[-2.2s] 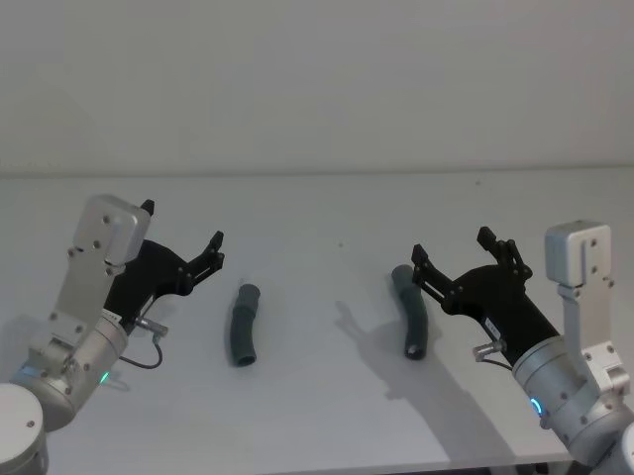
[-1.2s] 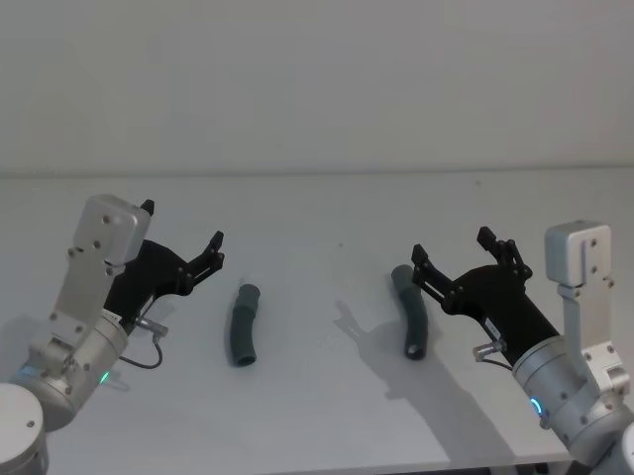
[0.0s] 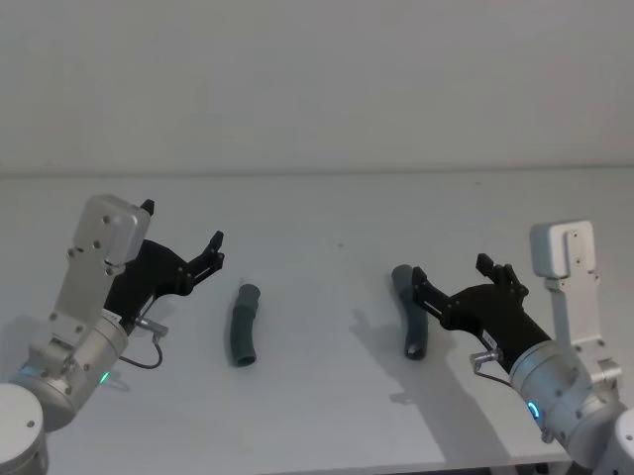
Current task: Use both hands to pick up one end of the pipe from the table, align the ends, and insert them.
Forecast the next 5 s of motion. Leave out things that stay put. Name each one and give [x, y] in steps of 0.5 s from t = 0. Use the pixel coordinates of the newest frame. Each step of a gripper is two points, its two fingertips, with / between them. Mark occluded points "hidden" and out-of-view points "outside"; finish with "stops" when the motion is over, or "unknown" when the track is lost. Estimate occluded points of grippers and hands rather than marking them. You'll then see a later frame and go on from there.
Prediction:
dark curved hose: [413, 311] [413, 311] [413, 311] [413, 311] [414, 310] [417, 309] [419, 308] [424, 305] [432, 288] [437, 259] [424, 257]
robot's right gripper: [416, 272]/[479, 256] [400, 299]/[460, 285] [395, 311]/[453, 296] [395, 310]/[452, 294] [389, 308]/[445, 291] [394, 307]/[442, 296] [410, 303]/[432, 298] [414, 302]/[430, 299] [419, 273]/[435, 268] [419, 240]/[436, 231] [398, 244]/[412, 231]

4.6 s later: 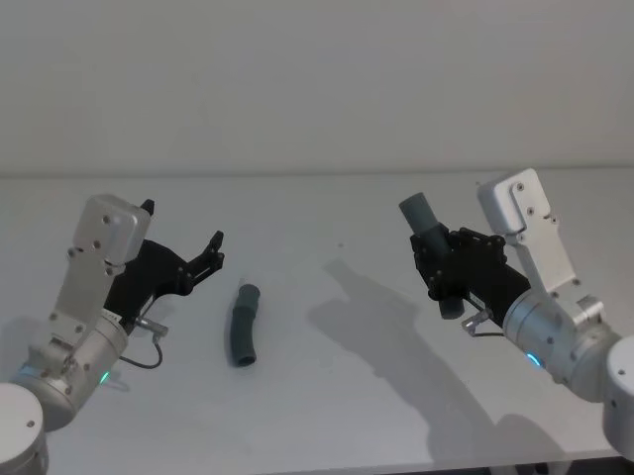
dark curved hose: [438, 254] [420, 258] [398, 275] [396, 301] [408, 318] [410, 312] [411, 306] stops
robot's left gripper: [154, 203]/[218, 235] [154, 203]/[218, 235] [153, 203]/[218, 235] [154, 203]/[218, 235] [153, 203]/[218, 235] [154, 203]/[218, 235] [153, 203]/[218, 235] [152, 197]/[218, 228] [144, 169]/[214, 189] [143, 177]/[215, 183] [152, 210]/[223, 219]
robot's right gripper: [417, 238]/[433, 228] [393, 248]/[407, 233] [374, 275]/[383, 257] [373, 308]/[375, 288] [389, 328]/[386, 309] [395, 322]/[391, 303] [392, 316]/[388, 297] stops

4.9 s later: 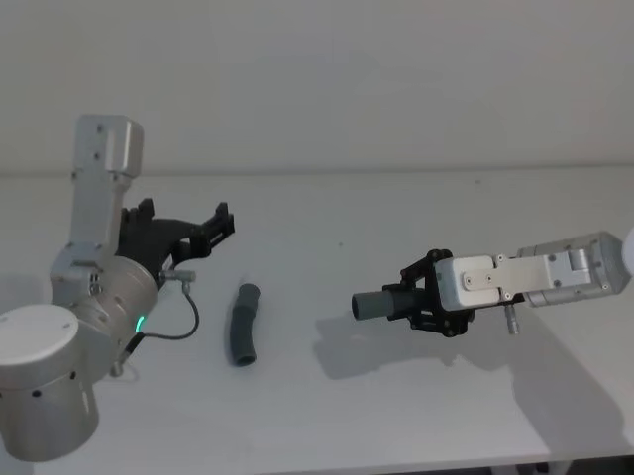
dark hose with white connector: [244, 322] [244, 322] [244, 322] [244, 322] [244, 322] [244, 322] [244, 322] [245, 321] [250, 321] [253, 322] [248, 305]
robot's left gripper: [151, 203]/[222, 210] [157, 231]/[225, 251] [171, 245]/[235, 269] [196, 261]/[258, 283] [208, 273]/[270, 294] [217, 283]/[278, 304] [225, 297]/[286, 315] [228, 306]/[277, 319] [243, 316]/[263, 321] [247, 322]/[265, 327] [237, 296]/[255, 301]

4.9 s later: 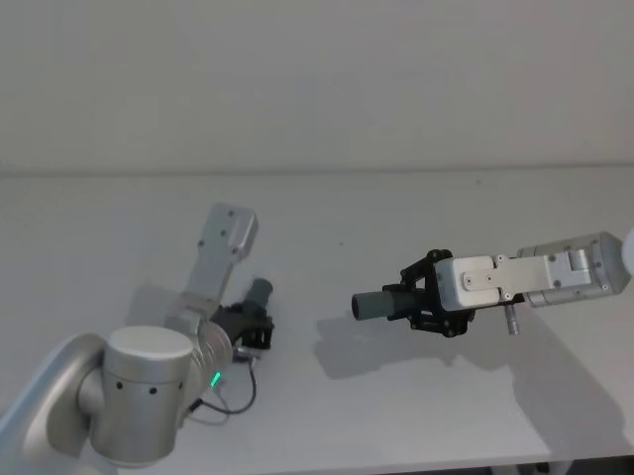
dark hose with white connector: [249, 314] [247, 270] [246, 227] [242, 198] [238, 203] [236, 218] [243, 234] [251, 260] [254, 279] [263, 292] [271, 304]
robot's left gripper: [241, 307]/[259, 312] [227, 249]/[245, 255] [233, 203]/[250, 211] [238, 189]/[253, 199] [231, 199]/[242, 210] [228, 211]/[237, 223] [238, 228]/[246, 240] [246, 255]/[254, 267] [250, 273]/[256, 284] [260, 286]/[266, 297] [268, 299]/[273, 309]

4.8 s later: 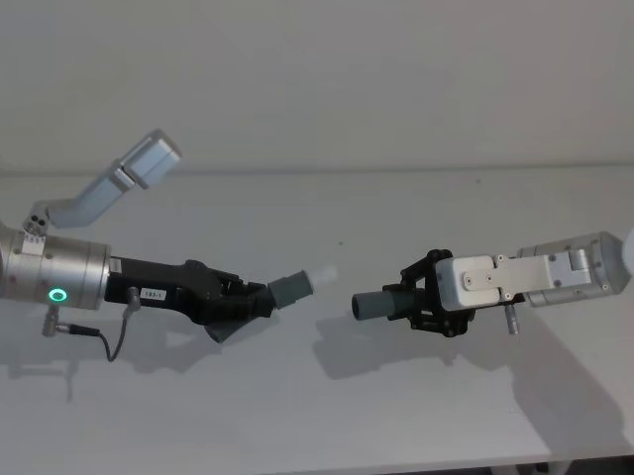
dark hose with white connector: [269, 300] [272, 310] [275, 320] [279, 327] [283, 331] [288, 332] [293, 332] [298, 332] stops
robot's left gripper: [266, 294]/[271, 305] [272, 303]/[277, 314] [273, 314]/[279, 324] [272, 324]/[278, 334] [277, 327]/[283, 337] [282, 330]/[288, 340] [289, 328]/[295, 338] [291, 329]/[297, 339] [297, 333]/[303, 343] [300, 335]/[306, 345] [294, 327]/[300, 336]

